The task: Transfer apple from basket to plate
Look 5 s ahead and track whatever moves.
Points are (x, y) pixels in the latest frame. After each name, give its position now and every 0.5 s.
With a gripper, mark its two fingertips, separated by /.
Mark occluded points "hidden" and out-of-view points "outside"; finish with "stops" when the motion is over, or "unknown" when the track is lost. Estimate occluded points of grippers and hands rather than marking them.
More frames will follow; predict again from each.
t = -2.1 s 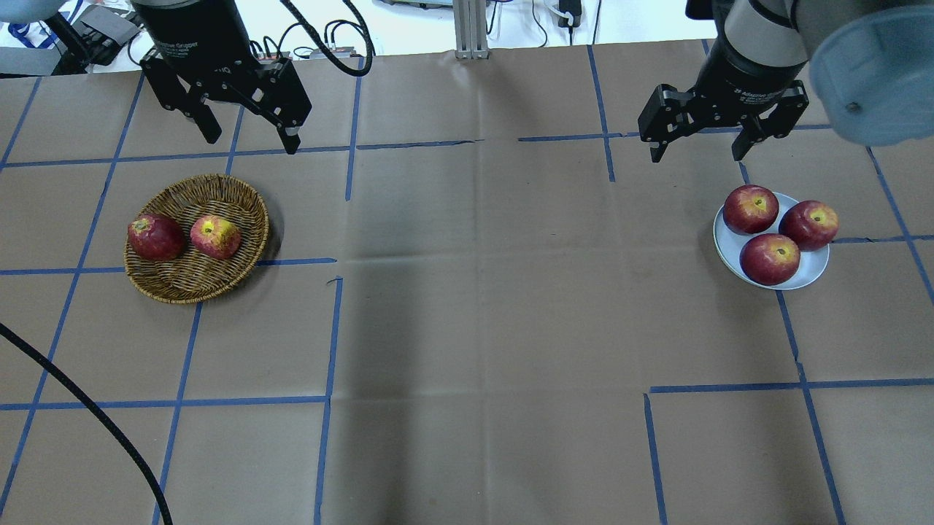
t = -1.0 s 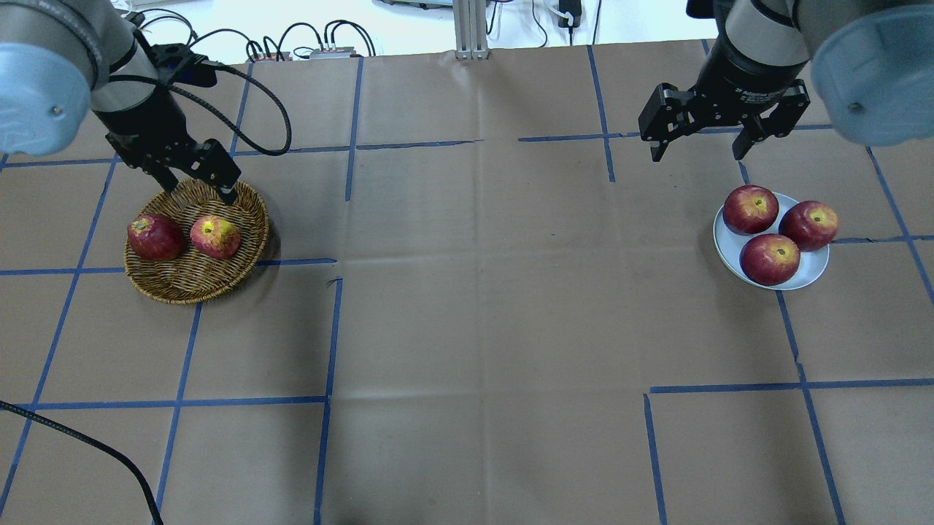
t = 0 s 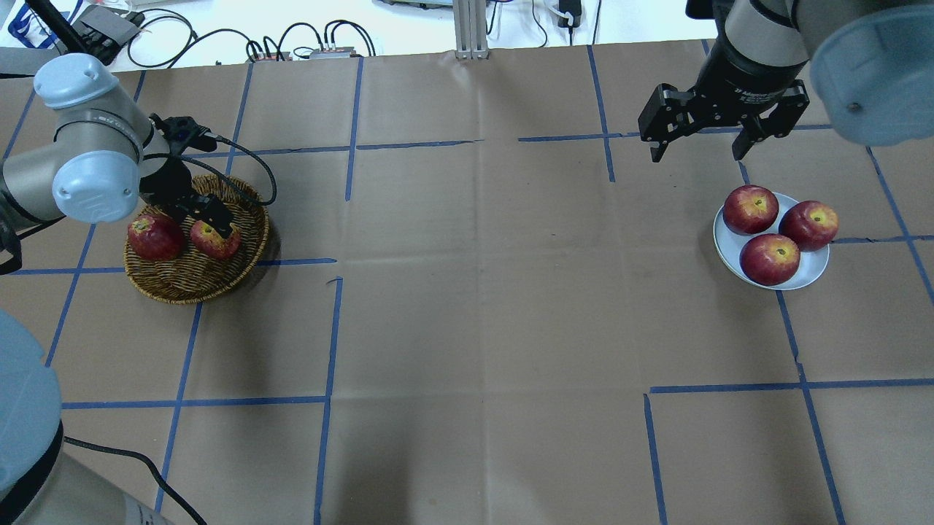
red and yellow apple: (216, 236) (214, 234) (245, 218) (327, 215) (434, 233) (475, 243) stops
robot's left gripper: (184, 218)/(226, 232) (196, 228)/(231, 239) (213, 213)/(239, 221) (320, 209)/(350, 213) (422, 229)/(452, 233) (460, 241)/(489, 244) (459, 238)/(491, 242) (404, 204)/(459, 211) (268, 192)/(334, 198) (198, 202)/(268, 209) (201, 199)/(271, 206)
robot's right gripper: (657, 155)/(732, 154) (657, 156)/(732, 154) (657, 155)/(732, 154) (657, 155)/(732, 153) (657, 156)/(731, 155) (657, 158)/(731, 156) (657, 158)/(731, 156) (657, 157)/(732, 156) (651, 156)/(725, 155) (551, 165)/(619, 164) (466, 196)/(523, 198)

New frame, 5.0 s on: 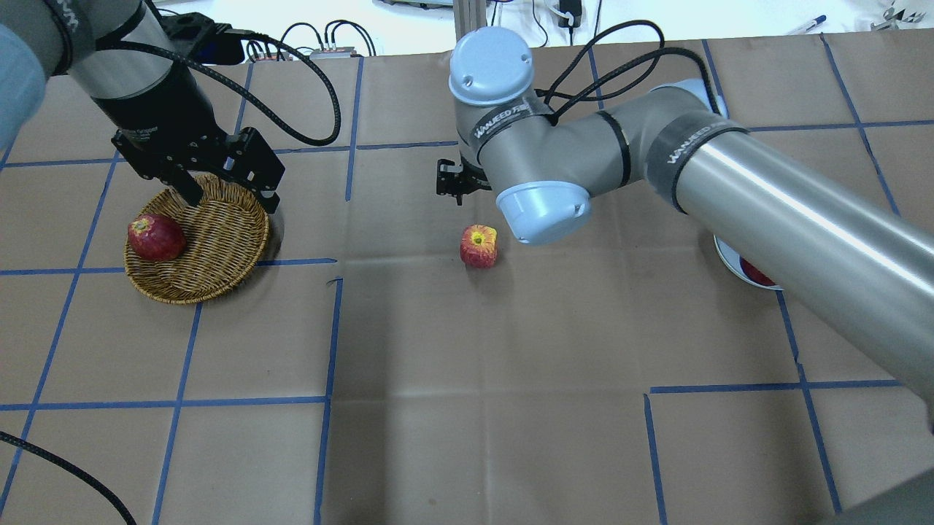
red and yellow apple: (479, 245) (479, 245) (479, 246) (485, 232) (546, 193) (689, 155) (781, 173) (801, 205) (798, 210) stops
robot's right gripper: (465, 197)/(521, 199) (452, 225)/(503, 227) (458, 246)/(507, 247) (468, 242)/(497, 243) (513, 192)/(544, 194) (670, 154)/(705, 152) (767, 182)/(801, 179) (775, 209)/(807, 207) (776, 214)/(808, 212) (780, 203)/(838, 199) (781, 169)/(847, 167)

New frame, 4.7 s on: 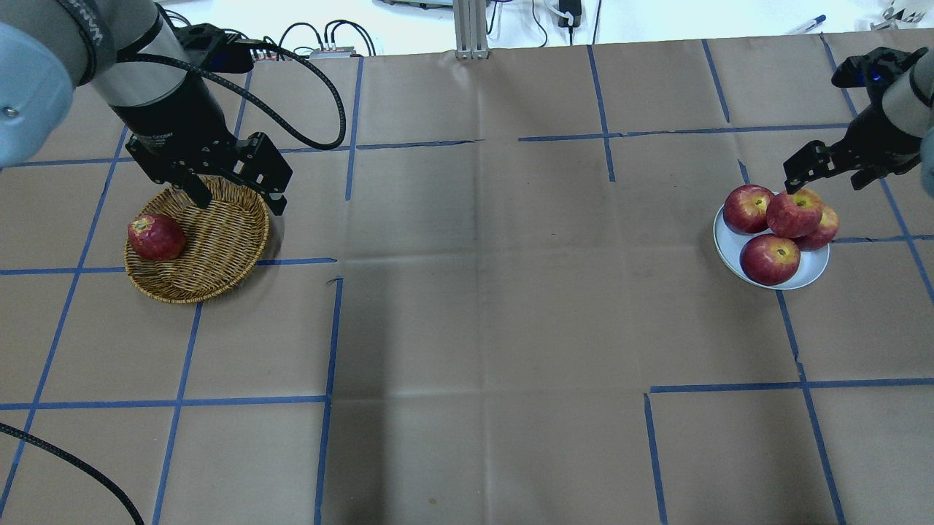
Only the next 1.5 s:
robot's right gripper: (789, 188)/(851, 184) (742, 154)/(812, 154) (673, 157)/(750, 159) (667, 156)/(747, 157)

